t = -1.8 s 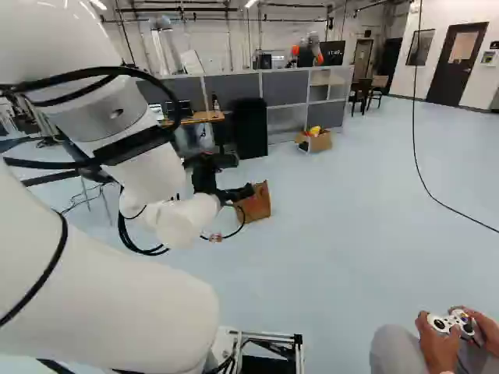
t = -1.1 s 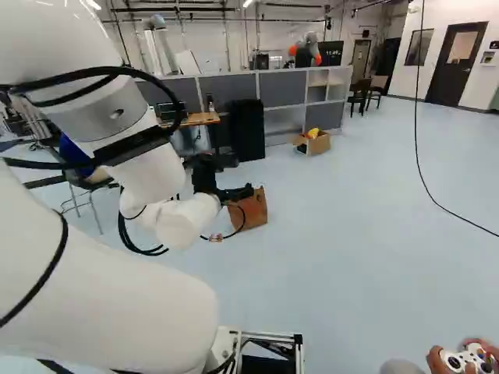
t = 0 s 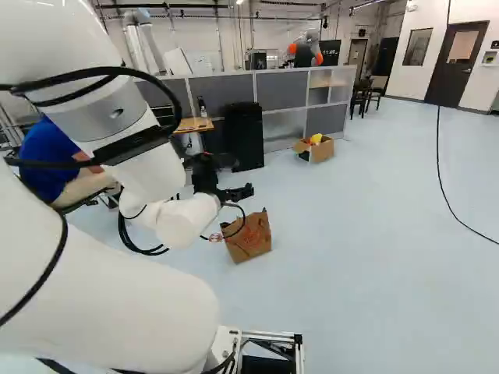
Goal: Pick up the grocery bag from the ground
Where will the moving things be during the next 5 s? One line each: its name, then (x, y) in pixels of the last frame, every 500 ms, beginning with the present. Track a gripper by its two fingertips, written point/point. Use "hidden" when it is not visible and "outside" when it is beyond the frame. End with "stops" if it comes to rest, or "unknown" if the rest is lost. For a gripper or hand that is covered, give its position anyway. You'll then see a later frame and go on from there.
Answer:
brown paper grocery bag: (247, 236) (246, 254) (244, 274) stops
robot's right gripper: (216, 185)/(250, 186) (216, 185)/(250, 186) (216, 185)/(250, 186) (216, 183)/(250, 184) (217, 178)/(250, 178) (219, 184)/(248, 183) (221, 206)/(249, 206) (221, 231)/(249, 231) (223, 242)/(250, 242) (225, 251)/(251, 252) (228, 256)/(251, 265)

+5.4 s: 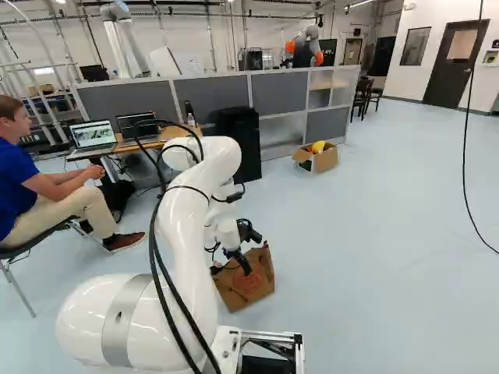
brown paper grocery bag: (244, 277) (244, 278) (245, 277) (245, 273) (244, 265) (243, 257) (242, 249) (242, 241) (242, 237) (242, 232) (243, 226)
robot's right gripper: (232, 260)/(249, 276) (234, 267)/(248, 282) (241, 275)/(242, 276) (240, 268)/(241, 269) (239, 260)/(239, 261) (237, 251)/(238, 252) (236, 242)/(237, 242) (234, 231)/(235, 232) (234, 226)/(235, 227) (234, 223)/(235, 223) (234, 214)/(235, 215)

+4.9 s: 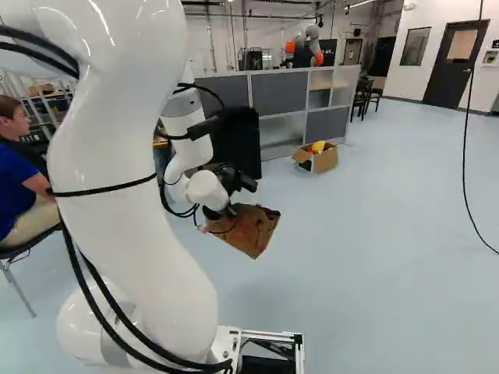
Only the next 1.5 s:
brown paper grocery bag: (242, 228) (244, 219) (246, 210) (248, 200)
robot's right gripper: (234, 216)/(235, 217) (235, 205)/(236, 205) (234, 193)/(236, 194) (234, 187)/(235, 187)

